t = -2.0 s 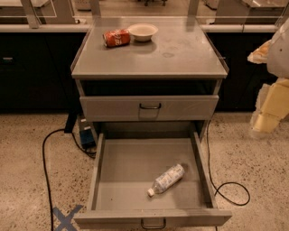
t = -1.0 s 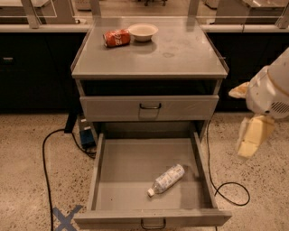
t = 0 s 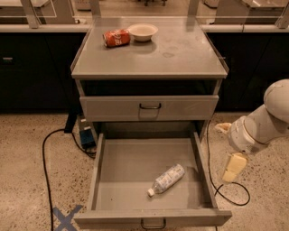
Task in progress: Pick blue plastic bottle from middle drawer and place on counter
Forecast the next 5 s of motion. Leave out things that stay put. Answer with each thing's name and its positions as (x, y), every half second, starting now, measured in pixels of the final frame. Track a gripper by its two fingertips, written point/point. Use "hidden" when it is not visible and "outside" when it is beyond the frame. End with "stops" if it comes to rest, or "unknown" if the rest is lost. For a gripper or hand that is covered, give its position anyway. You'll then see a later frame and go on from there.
clear plastic bottle with blue label: (167, 180) (167, 180) (167, 180) (167, 180) (167, 180) (167, 180) (167, 180) (167, 180) (169, 191) (172, 193) (172, 193)
robot gripper with yellow fingers: (215, 127)/(226, 181) (206, 128)/(217, 181) (193, 133)/(204, 184) (181, 141)/(192, 189) (177, 148)/(188, 194) (174, 153)/(184, 198) (168, 156)/(178, 199) (166, 162)/(175, 202) (166, 170)/(173, 207) (165, 172)/(172, 205) (164, 181)/(168, 201)

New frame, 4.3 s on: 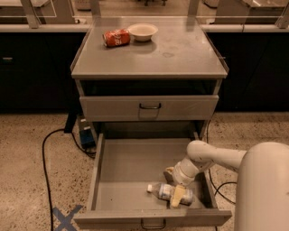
clear plastic bottle with blue label: (172, 193) (172, 193) (173, 188) (176, 181) (178, 173) (182, 153) (182, 148) (180, 135) (178, 108) (177, 84) (177, 77)
robot gripper with yellow fingers: (166, 170)/(173, 207) (164, 178)/(169, 203) (166, 176)/(169, 196) (168, 170)/(172, 189) (171, 163)/(175, 181) (175, 143)/(180, 162) (174, 136)/(180, 157) (172, 123)/(179, 144) (169, 95)/(177, 118) (169, 69)/(179, 95) (169, 62)/(178, 88)

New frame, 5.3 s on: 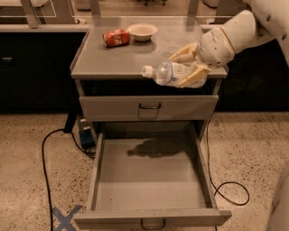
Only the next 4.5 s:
clear plastic bottle with blue label: (176, 74) (169, 65) (167, 53) (174, 45) (178, 49) (177, 53) (175, 56) stops
robot gripper with yellow fingers: (168, 60)/(177, 86) (160, 52)/(169, 75) (158, 40)/(166, 63) (167, 32)/(172, 56) (172, 36)/(176, 59) (171, 40)/(174, 62) (170, 45)/(172, 65) stops

